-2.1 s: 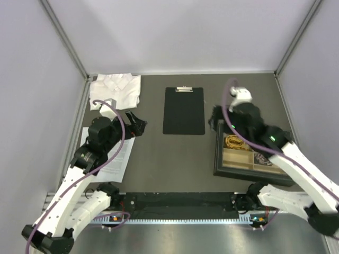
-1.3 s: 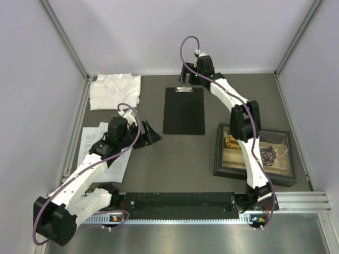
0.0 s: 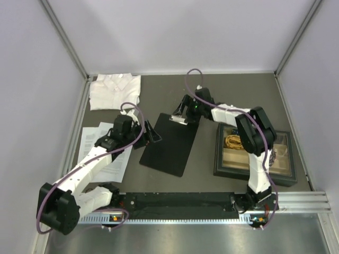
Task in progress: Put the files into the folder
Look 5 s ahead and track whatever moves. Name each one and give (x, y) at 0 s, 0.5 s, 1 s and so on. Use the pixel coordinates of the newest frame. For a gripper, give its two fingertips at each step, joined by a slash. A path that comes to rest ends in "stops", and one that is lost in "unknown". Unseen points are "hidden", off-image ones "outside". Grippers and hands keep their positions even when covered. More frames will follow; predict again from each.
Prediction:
black clipboard: (170, 144) (165, 158) (165, 158) (165, 158) (168, 155) (167, 156) (167, 156) (167, 156) (167, 156) (167, 155) (170, 152)
robot's left gripper: (149, 143)/(161, 138) (151, 155)/(160, 150) (146, 168)/(157, 159) (136, 177)/(147, 163) (135, 170)/(146, 156) (127, 154)/(141, 144) (139, 143)/(154, 136) (154, 144)/(165, 139) (153, 150)/(164, 144) (141, 136)/(156, 131) (124, 137)/(138, 134)
robot's right gripper: (174, 115)/(184, 121) (170, 125)/(185, 126) (169, 123)/(183, 120) (169, 124)/(184, 122) (171, 129)/(185, 128) (182, 137)/(198, 134) (182, 134)/(188, 131) (183, 136)/(187, 134) (184, 137)/(187, 135) (185, 136)/(187, 135) (172, 131)/(185, 128)

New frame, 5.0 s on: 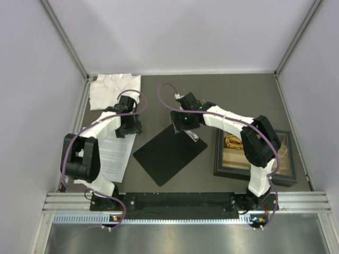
printed paper sheet: (110, 152) (110, 152) (110, 152) (110, 152) (109, 151) (109, 152) (109, 151) (118, 148) (140, 147) (166, 149) (166, 149)
robot's left gripper: (124, 137)/(138, 133) (101, 137)/(108, 125) (107, 150)/(112, 138) (107, 150)/(112, 138) (107, 150)/(112, 138) (107, 150)/(112, 138) (106, 150)/(113, 137) (102, 140)/(113, 128) (129, 143)/(141, 134) (133, 161)/(144, 150) (129, 162)/(141, 152)
robot's right gripper: (174, 132)/(187, 129) (135, 132)/(146, 133) (128, 140)/(138, 143) (124, 138)/(134, 142) (120, 139)/(129, 142) (123, 142)/(128, 144) (125, 140)/(126, 140) (130, 132)/(130, 132) (174, 147)/(174, 147) (184, 149)/(184, 149) (174, 158)/(188, 158)

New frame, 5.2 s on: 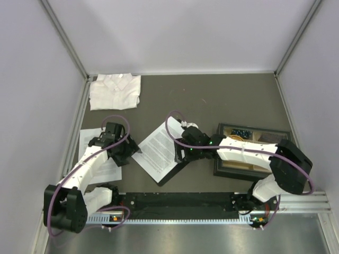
robot's left gripper: (129, 162)/(141, 152) (134, 166)/(144, 155) (136, 160)/(147, 150) (132, 156)/(144, 147) (137, 159)/(148, 149) (138, 164)/(149, 154) (139, 163)/(150, 153) (139, 163)/(150, 153) (133, 162)/(146, 151) stops
robot's right gripper: (176, 159)/(191, 156) (177, 125)/(193, 122) (181, 134)/(197, 131) (182, 137)/(197, 134) (185, 140)/(200, 137) (186, 142)/(201, 138) (184, 144)/(197, 141) (186, 147)/(192, 145) (187, 140)/(202, 136) (185, 141)/(200, 137) (184, 144)/(197, 141)

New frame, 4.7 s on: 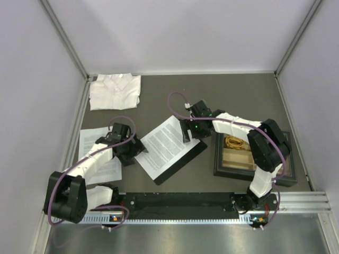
printed paper sheet: (165, 148) (162, 149) (163, 151) (164, 153) (164, 155) (164, 155) (166, 152) (163, 149) (160, 148) (157, 149) (155, 148)
robot's left gripper: (135, 162)/(147, 152) (136, 164)/(148, 153) (135, 164)/(148, 154) (134, 159)/(147, 149) (133, 165)/(146, 154) (133, 169)/(145, 158) (137, 161)/(148, 150) (130, 150)/(144, 141) (127, 148)/(141, 139) (130, 147)/(144, 138) (137, 147)/(150, 138)
robot's right gripper: (184, 141)/(198, 138) (184, 146)/(195, 144) (189, 145)/(190, 145) (193, 150)/(193, 150) (187, 152)/(200, 151) (185, 137)/(201, 133) (183, 140)/(198, 140) (180, 145)/(197, 145) (180, 150)/(197, 148) (172, 154)/(188, 151) (180, 145)/(191, 142)

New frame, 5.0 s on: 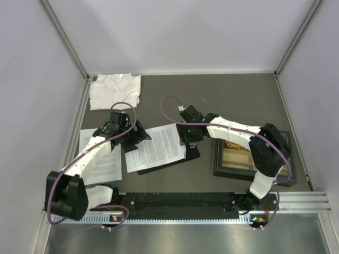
black clipboard: (165, 150) (165, 150) (164, 149) (163, 148) (163, 148) (161, 149) (157, 151) stops
robot's left gripper: (138, 147)/(150, 138) (150, 152)/(162, 143) (155, 151)/(168, 143) (161, 145)/(173, 136) (164, 143)/(175, 135) (161, 145)/(173, 138) (155, 149)/(168, 143) stops
robot's right gripper: (182, 144)/(192, 141) (185, 139)/(189, 138) (188, 137)/(189, 137) (187, 137)/(187, 137) (186, 137)/(186, 137) (184, 139)/(187, 138) (186, 139)/(193, 137) (184, 142)/(190, 140) (184, 143)/(192, 141) (182, 142)/(190, 140) (183, 143)/(188, 141)

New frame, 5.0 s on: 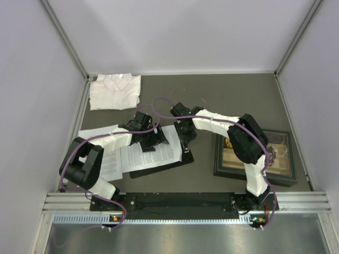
printed paper sheet: (150, 149) (150, 149) (150, 149) (151, 149) (157, 150) (156, 150) (156, 150) (159, 149) stops
robot's left gripper: (155, 150)/(168, 143) (155, 150)/(168, 143) (155, 150)/(168, 143) (157, 150)/(169, 144) (168, 149)/(180, 143) (162, 148)/(176, 144) (160, 148)/(175, 145) (155, 149)/(171, 146) (156, 149)/(169, 144) stops

